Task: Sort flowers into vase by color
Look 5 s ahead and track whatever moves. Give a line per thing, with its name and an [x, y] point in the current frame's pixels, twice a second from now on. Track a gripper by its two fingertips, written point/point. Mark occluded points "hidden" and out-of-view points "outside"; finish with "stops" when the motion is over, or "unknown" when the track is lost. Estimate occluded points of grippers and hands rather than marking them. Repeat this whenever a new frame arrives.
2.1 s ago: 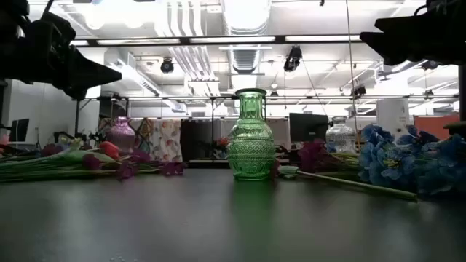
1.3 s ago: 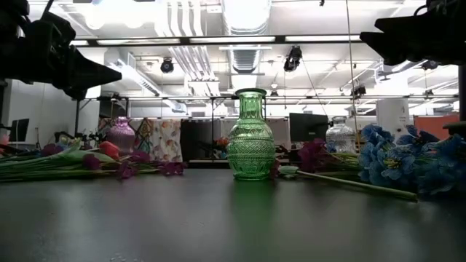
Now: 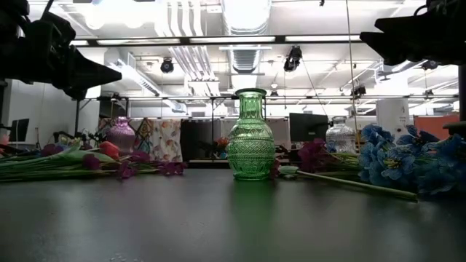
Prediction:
left gripper: [121, 77]/[121, 74] [121, 77]/[121, 74] [121, 77]/[121, 74] [121, 60]/[121, 57] [120, 33]/[119, 30] [122, 67]/[117, 64] [101, 94]/[97, 91] [66, 111]/[68, 109] [54, 129]/[58, 127] [46, 160]/[51, 154] [51, 167]/[54, 160]
right gripper: [360, 37]/[360, 34] [360, 37]/[360, 34] [360, 37]/[360, 34] [360, 37]/[360, 34] [357, 48]/[370, 20] [355, 60]/[362, 31] [352, 74]/[354, 46] [349, 79]/[352, 52] stops

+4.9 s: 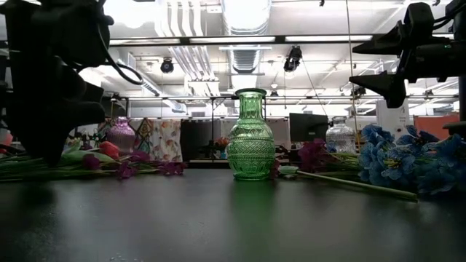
red tulip with leaves: [71, 154] [76, 155] [73, 144] [74, 148] [74, 153] [75, 156] [77, 156] [80, 136] [101, 105] [145, 56] [179, 24]
left gripper: [52, 167]/[55, 159] [47, 166]/[50, 163] [40, 145]/[43, 143] [44, 138]/[48, 135] [40, 157]/[45, 151] [38, 165]/[43, 159] [38, 165]/[41, 162] [37, 133]/[40, 131] [73, 102]/[75, 100] [147, 55]/[148, 53] [182, 25]/[183, 23]

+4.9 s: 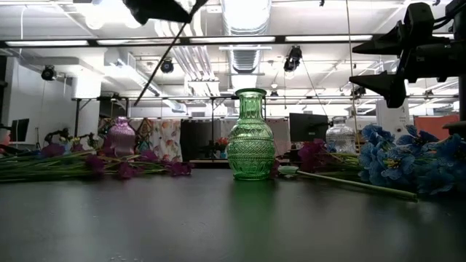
red tulip with leaves: [184, 23] [157, 28] [138, 39] [136, 51] [135, 67] [136, 75] [136, 83] stops
left gripper: [189, 23]/[190, 20] [156, 37]/[157, 34] [138, 48]/[138, 45] [136, 63]/[136, 60] [134, 76]/[134, 74] [128, 85]/[134, 82] [123, 94]/[135, 89] [113, 96]/[128, 89] [115, 79]/[126, 63] [111, 76]/[117, 57] [106, 74]/[108, 50]
right gripper: [349, 79]/[352, 50] [349, 79]/[352, 50] [349, 79]/[352, 50] [349, 79]/[352, 50] [349, 79]/[352, 50] [349, 79]/[352, 50] [349, 80]/[352, 51] [350, 83]/[353, 54] [358, 87]/[366, 55] [399, 100]/[406, 81] [440, 114]/[446, 108]

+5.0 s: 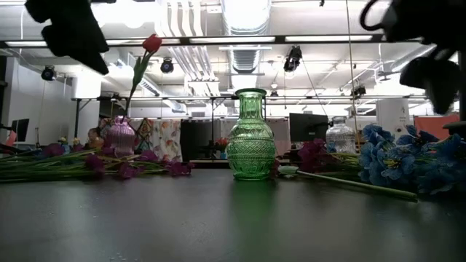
blue flower bunch: [426, 164] [426, 164] [426, 164] [422, 144] [412, 93] [403, 42] [397, 11] hidden hidden hidden [293, 3]
purple flower bunch: [336, 163] [336, 163] [336, 163] [337, 158] [339, 145] [341, 133] [344, 131] [348, 147] [352, 162] [353, 166] [353, 166]
red tulip with pale stem: [328, 179] [328, 179] [328, 179] [329, 178] [332, 177] [335, 175] [328, 175] [306, 177] [285, 180] [280, 180] [280, 180]
red tulip with leaves: hidden hidden hidden hidden hidden hidden [408, 115] [408, 134] [408, 152] [421, 160] [424, 162]
left gripper: [106, 74]/[108, 50] [119, 67]/[122, 51] [131, 60]/[136, 51] [139, 56]/[144, 52] [139, 56]/[145, 51] [140, 55]/[145, 51] [140, 55]/[146, 51] [141, 54]/[147, 50] [142, 53]/[148, 50] [142, 53]/[148, 49] [133, 55]/[139, 51]
right gripper: [440, 114]/[446, 108] [449, 136]/[448, 130] [458, 158]/[451, 151] [463, 172]/[453, 164] outside outside outside outside outside outside outside

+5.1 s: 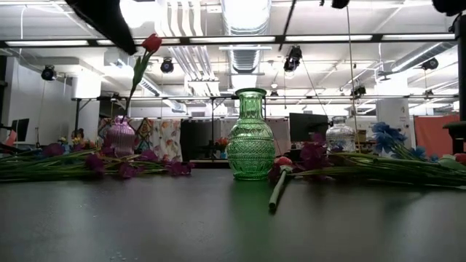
blue flower bunch: [293, 3] [276, 5] [267, 10] [262, 17] [260, 28] [261, 44] [262, 48] stops
left gripper: [131, 55]/[137, 51] [116, 60]/[122, 55] [112, 61]/[119, 56] [115, 60]/[122, 55] [113, 54]/[123, 47] [100, 58]/[108, 49] outside outside outside outside outside
right gripper: outside [272, 1]/[273, 0] [266, 7]/[267, 5] [254, 20]/[256, 17] [251, 30]/[252, 27] [249, 39]/[251, 36] [261, 46]/[260, 38] [277, 53]/[271, 38] [284, 52]/[279, 31] [285, 50]/[280, 29] [286, 49]/[281, 27]

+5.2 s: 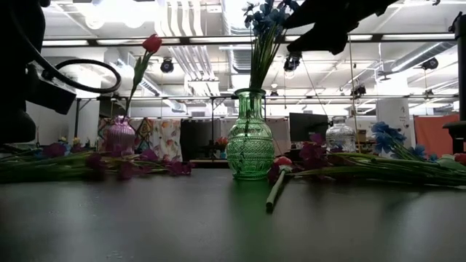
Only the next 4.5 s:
purple flower bunch: [67, 167] [95, 124] [116, 7] hidden hidden hidden hidden hidden hidden [345, 4]
left gripper: outside [13, 119]/[21, 115] [94, 15]/[98, 11] outside outside outside outside outside outside [163, 36]/[165, 33]
right gripper: [287, 48]/[282, 26] [300, 22]/[304, 20] [306, 9]/[309, 7] outside outside outside outside outside outside outside

